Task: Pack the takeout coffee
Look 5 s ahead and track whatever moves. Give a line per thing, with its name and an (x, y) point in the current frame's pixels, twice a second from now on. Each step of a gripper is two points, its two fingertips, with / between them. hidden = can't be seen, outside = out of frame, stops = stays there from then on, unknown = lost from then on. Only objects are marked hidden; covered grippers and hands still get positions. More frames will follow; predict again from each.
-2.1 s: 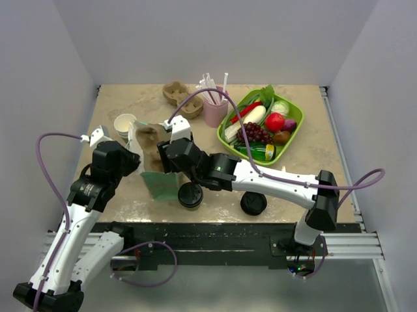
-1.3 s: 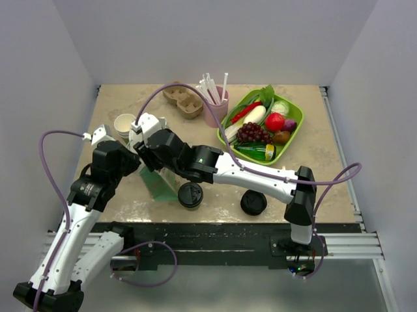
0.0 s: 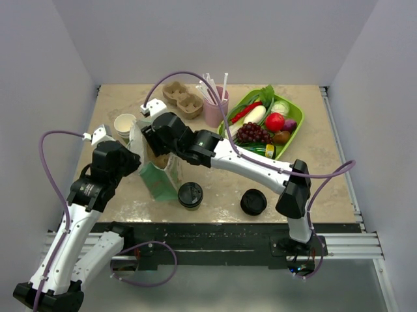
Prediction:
green printed paper bag: (157, 161) (157, 161) (157, 161) (157, 160) (158, 156) (158, 150) (159, 145) (162, 140) (160, 139) (162, 145) (171, 147)
brown cardboard cup carrier: (158, 151) (159, 152) (160, 152) (160, 153) (161, 152) (159, 147) (159, 144) (164, 141) (161, 137) (163, 142) (171, 143)
robot's left gripper: (137, 156)/(138, 156) (136, 158)/(137, 157) (139, 157)/(140, 156) (139, 156)/(140, 156) (140, 149)/(141, 148) (139, 142)/(140, 142) (139, 139)/(140, 139) (146, 145)/(147, 145) (137, 143)/(137, 143) (152, 142)/(153, 142) (124, 144)/(146, 135)
robot's right gripper: (151, 144)/(163, 136) (157, 144)/(169, 136) (156, 145)/(167, 136) (156, 149)/(168, 138) (159, 95)/(185, 80) (165, 136)/(183, 127) (178, 127)/(178, 127) (176, 127)/(176, 127) (194, 105)/(194, 104) (173, 125)/(174, 124) (172, 117)/(172, 116)

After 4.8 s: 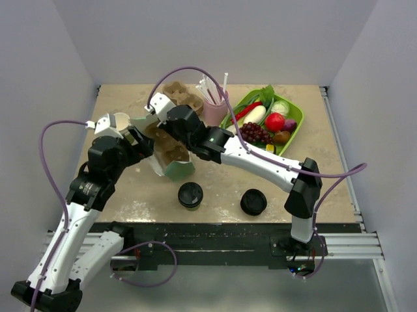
green printed paper bag: (166, 147) (182, 146) (192, 144) (190, 141) (187, 138) (180, 128) (175, 129) (188, 141) (194, 144) stops
brown cardboard cup carrier: (167, 144) (180, 140) hidden hidden (187, 135) (179, 129) (176, 130) hidden hidden hidden (192, 148)
robot's left gripper: (133, 148)/(153, 140) (120, 131)/(144, 124) (138, 134)/(162, 129) (145, 102)/(169, 102) (162, 115)/(167, 116) (156, 116)/(156, 116) (157, 114)/(159, 114) (147, 129)/(172, 126) (151, 130)/(174, 126) (160, 138)/(163, 137) (159, 138)/(159, 138)
robot's right gripper: (173, 120)/(173, 119) (168, 120)/(169, 119) (170, 120)/(181, 102) (208, 106)/(237, 103) (201, 131)/(218, 130) (211, 122)/(215, 122) (203, 130)/(207, 129) (217, 121)/(219, 120) (213, 115)/(226, 110) (176, 131)/(177, 129) (185, 140)/(185, 140)

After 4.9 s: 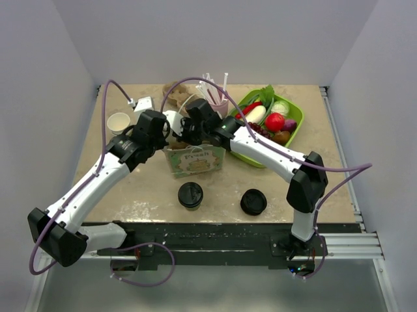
robot's left gripper: (159, 138)/(159, 138) (159, 138)/(159, 138) (161, 137)/(161, 137) (164, 134)/(164, 134) (164, 135)/(164, 135) (165, 136)/(165, 136) (166, 136)/(166, 136) (166, 133)/(166, 133) (165, 132)/(165, 132) (171, 128)/(171, 128) (165, 134)/(165, 134)
robot's right gripper: (183, 139)/(183, 138) (197, 149)/(197, 149) (199, 148)/(199, 148) (208, 152)/(208, 152) (216, 154)/(216, 154) (222, 154)/(222, 154) (225, 154)/(225, 154) (222, 153)/(223, 149) (219, 153)/(220, 141) (222, 152)/(224, 137) (210, 136)/(221, 114)

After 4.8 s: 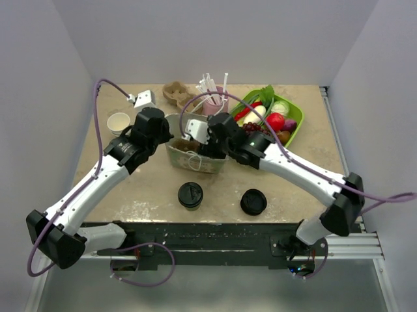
green printed paper bag: (195, 144) (196, 146) (196, 146) (196, 146) (192, 145) (184, 142) (183, 141) stops
brown cardboard cup carrier: (195, 151) (196, 154) (196, 155) (196, 154) (193, 153) (186, 152) hidden hidden hidden hidden hidden
robot's left gripper: (167, 128)/(167, 128) (165, 134)/(165, 134) (164, 135)/(164, 135) (163, 135)/(163, 135) (158, 137)/(158, 137) (143, 138)/(154, 134) (122, 152)/(144, 138) (121, 160)/(144, 146) stops
robot's right gripper: (215, 146)/(221, 127) (210, 135)/(229, 112) (210, 140)/(232, 121) (216, 146)/(238, 132) (229, 171)/(245, 151) (201, 188)/(216, 178) (194, 190)/(205, 184) (194, 192)/(203, 187) (196, 192)/(200, 190) (195, 191)/(199, 189) (197, 189)/(197, 189)

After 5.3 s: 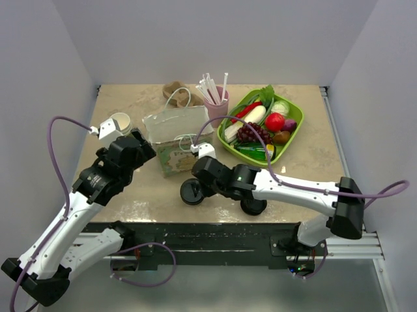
green printed paper bag: (180, 141) (180, 141) (181, 141) (184, 144) (186, 152) (186, 154) stops
green coffee cup with black lid: (192, 192) (200, 182) (209, 152) (202, 126) (199, 135) (195, 138) (195, 142) (194, 147) (194, 151) (195, 154) (196, 154)
robot's left gripper: (126, 157)/(149, 145) (127, 149)/(149, 136) (148, 140)/(159, 135) (151, 140)/(151, 140) (158, 152)/(158, 152) (155, 155)/(162, 153) (152, 154)/(163, 150) stops
robot's right gripper: (202, 186)/(202, 186) (212, 176)/(212, 176) (227, 147)/(227, 147) (213, 122)/(213, 122) (209, 130)/(209, 130) (204, 132)/(205, 132) (205, 137)/(206, 137) (204, 142)/(204, 142) (204, 146)/(204, 146) (205, 149)/(205, 149) (205, 149)/(207, 148)

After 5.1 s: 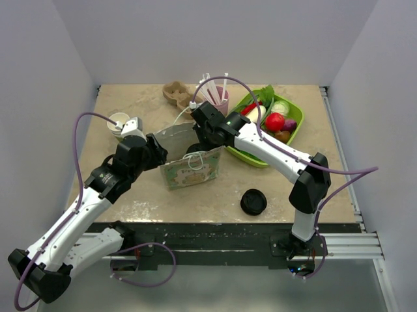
green printed paper bag: (187, 157) (188, 157) (195, 155) (197, 159) stops
green coffee cup with black lid: (197, 154) (198, 153) (208, 155) (214, 159) stops
robot's left gripper: (154, 154)/(166, 151) (154, 155)/(166, 151) (155, 155)/(166, 152) (155, 155)/(167, 152) (151, 146)/(170, 141) (144, 130)/(167, 124) (150, 118)/(174, 112) (140, 108)/(166, 100) (138, 110)/(163, 102) (139, 111)/(165, 105) (139, 114)/(165, 108)
robot's right gripper: (205, 149)/(208, 148) (203, 149)/(211, 146) (200, 141)/(213, 137) (196, 128)/(213, 122) (209, 115)/(234, 105) (227, 91)/(254, 85) (233, 85)/(258, 81) (232, 69)/(255, 68) (229, 80)/(246, 78) (221, 75)/(236, 74) (226, 76)/(227, 75)

